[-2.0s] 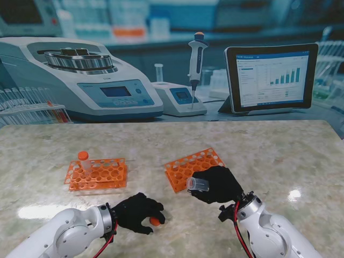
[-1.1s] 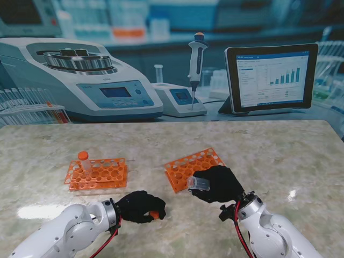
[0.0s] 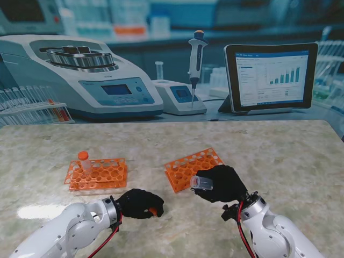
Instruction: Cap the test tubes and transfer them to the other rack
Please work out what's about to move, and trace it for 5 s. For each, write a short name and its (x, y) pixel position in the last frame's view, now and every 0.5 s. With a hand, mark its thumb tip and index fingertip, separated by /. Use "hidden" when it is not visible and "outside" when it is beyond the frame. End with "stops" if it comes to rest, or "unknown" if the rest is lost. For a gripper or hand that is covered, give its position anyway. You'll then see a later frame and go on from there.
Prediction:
orange screw cap: (153, 211) (152, 210) (151, 209) (153, 206) (156, 202) (160, 195) (164, 186) (168, 177) (173, 171) (178, 164) (182, 164)
left black robot hand: (150, 215)/(160, 216) (149, 214)/(158, 215) (148, 213)/(157, 214) (151, 210)/(159, 211) (154, 205)/(163, 207) (159, 198)/(167, 200) (163, 190)/(172, 191) (167, 181)/(175, 181) (173, 174)/(180, 173) (178, 168)/(185, 166) (183, 169)/(190, 166)

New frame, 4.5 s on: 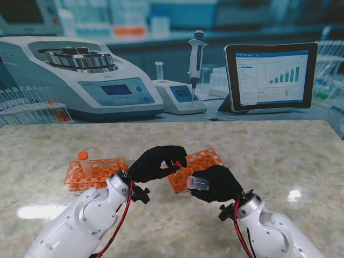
orange screw cap: (178, 164) (182, 164) (187, 167) (187, 168) (184, 173) (184, 178) (188, 182) (190, 181) (192, 179) stops
left black robot hand: (178, 168)/(185, 166) (183, 169)/(190, 166) (187, 172)/(194, 169) (187, 173)/(194, 171) (183, 179)/(190, 177) (182, 185)/(189, 183) (184, 191)/(191, 189) (187, 189)/(193, 188) (190, 188)/(196, 187) (192, 188)/(198, 187) (192, 189)/(198, 187)

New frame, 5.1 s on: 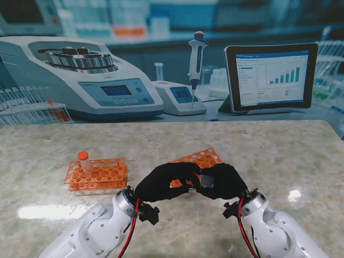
left black robot hand: (192, 189)/(198, 187) (194, 188)/(199, 185) (196, 188)/(202, 185) (197, 188)/(204, 184) (198, 188)/(206, 181) (199, 188)/(206, 181) (200, 189)/(207, 181) (200, 189)/(208, 181) (201, 187)/(210, 180) stops

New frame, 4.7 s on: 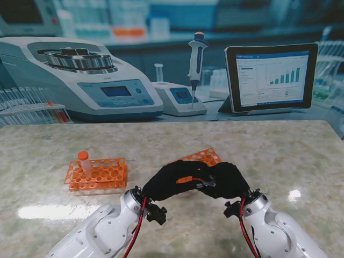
left black robot hand: (202, 185)/(211, 180) (200, 185)/(210, 178) (200, 184)/(210, 177) (199, 183)/(212, 170) (196, 183)/(206, 162) (193, 190)/(201, 163) (192, 193)/(199, 168) (195, 190)/(200, 168) (196, 189)/(200, 169) (197, 188)/(200, 169) (198, 187)/(202, 169)

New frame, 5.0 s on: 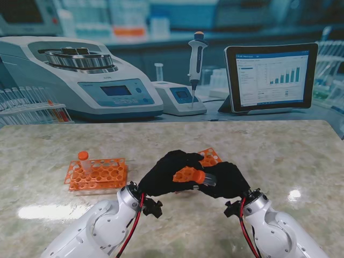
left black robot hand: (198, 187)/(202, 169) (197, 186)/(203, 169) (196, 186)/(205, 171) (195, 186)/(206, 172) (194, 185)/(206, 173) (192, 184)/(207, 174) (191, 182)/(206, 175) (193, 184)/(204, 171) (194, 186)/(202, 168) (196, 188)/(202, 167) (197, 188)/(202, 166)

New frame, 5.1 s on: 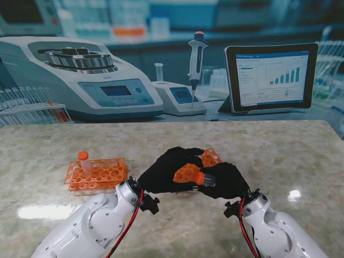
left black robot hand: (197, 188)/(202, 166) (198, 187)/(200, 168) (199, 186)/(201, 168) (198, 186)/(203, 169) (196, 187)/(206, 174) (196, 189)/(206, 181) (196, 191)/(207, 188) (193, 188)/(204, 177) (190, 185)/(200, 166) (188, 187)/(195, 163) (190, 186)/(194, 166)
right black robot hand: (197, 187)/(200, 170) (197, 187)/(201, 170) (198, 186)/(202, 169) (197, 187)/(201, 170) (196, 188)/(201, 171) (196, 187)/(201, 171) (195, 187)/(200, 170) (194, 186)/(199, 170) (192, 185)/(197, 169) stops

